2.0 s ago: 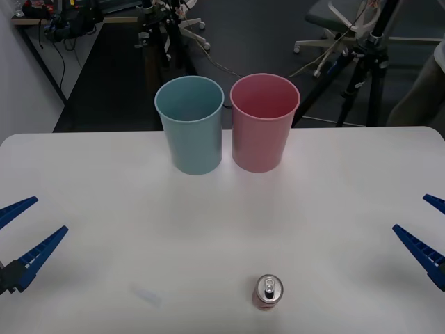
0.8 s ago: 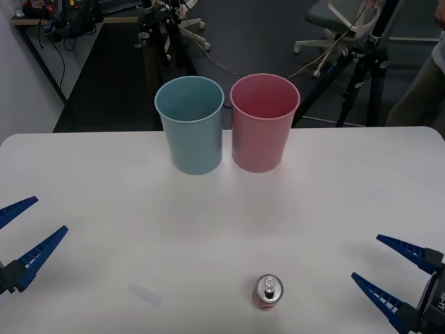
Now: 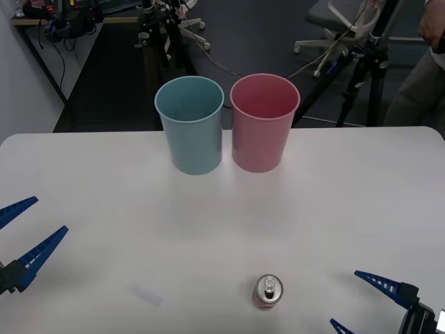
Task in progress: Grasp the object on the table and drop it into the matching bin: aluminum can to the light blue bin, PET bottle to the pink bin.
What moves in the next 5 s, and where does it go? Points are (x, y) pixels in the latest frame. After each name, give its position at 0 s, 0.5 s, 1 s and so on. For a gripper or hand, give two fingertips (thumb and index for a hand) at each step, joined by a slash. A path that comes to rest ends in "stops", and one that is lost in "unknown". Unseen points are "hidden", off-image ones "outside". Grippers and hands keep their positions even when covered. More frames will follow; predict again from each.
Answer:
red aluminum can: (268, 292) (268, 292) (268, 292) (268, 292) (268, 292) (268, 292) (268, 292) (267, 292) (264, 292) (264, 286) (261, 260)
human hand on the left: (440, 40)/(435, 51) (434, 40)/(426, 52) (429, 39)/(419, 54) (424, 38)/(413, 53) (418, 35)/(408, 50) (414, 33)/(403, 48) (411, 30)/(400, 45) (410, 28)/(399, 43) (410, 28)/(399, 43) (412, 25)/(401, 39) (415, 10)/(403, 24)
human hand on the right: outside outside (443, 54)/(439, 61) (443, 50)/(435, 57) (441, 44)/(428, 52) (438, 40)/(424, 49) (436, 38)/(420, 47) (435, 38)/(419, 46) (435, 37)/(419, 46) (437, 34)/(421, 42) (439, 23)/(424, 31)
robot's right gripper: (336, 321)/(357, 276) (320, 326)/(345, 285) outside/(326, 295) outside/(312, 291) (270, 327)/(296, 283) (256, 316)/(281, 274) (243, 310)/(269, 268) (241, 304)/(263, 269) (251, 289)/(253, 285) (251, 282)/(253, 279) (248, 255)/(250, 252)

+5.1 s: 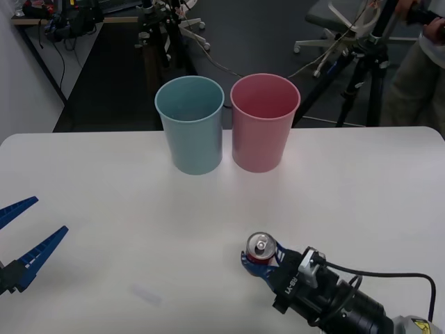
red aluminum can: (260, 253) (246, 211) (235, 160) (222, 117) (212, 85) (205, 62) (196, 56) (192, 55) (193, 71) (196, 116) (195, 125)
human hand on the right: (439, 19)/(425, 28) (439, 4)/(427, 12) (440, 1)/(431, 3) outside outside outside outside outside outside outside outside
robot's right gripper: (246, 245)/(248, 243) (231, 202)/(234, 199) (222, 149)/(225, 147) (208, 105)/(211, 103) (200, 72)/(203, 71) (195, 51)/(198, 50) (187, 45)/(190, 44) (184, 46)/(187, 45) (175, 48)/(193, 43) (163, 51)/(205, 39) (165, 52)/(207, 41)

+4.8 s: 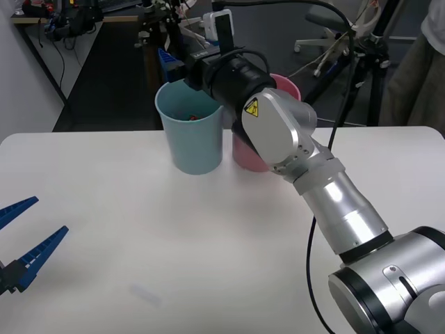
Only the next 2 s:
robot's right gripper: (162, 50)/(204, 39) (183, 65)/(223, 51) (241, 95)/(277, 75) (316, 131)/(346, 104) (367, 180)/(393, 149)

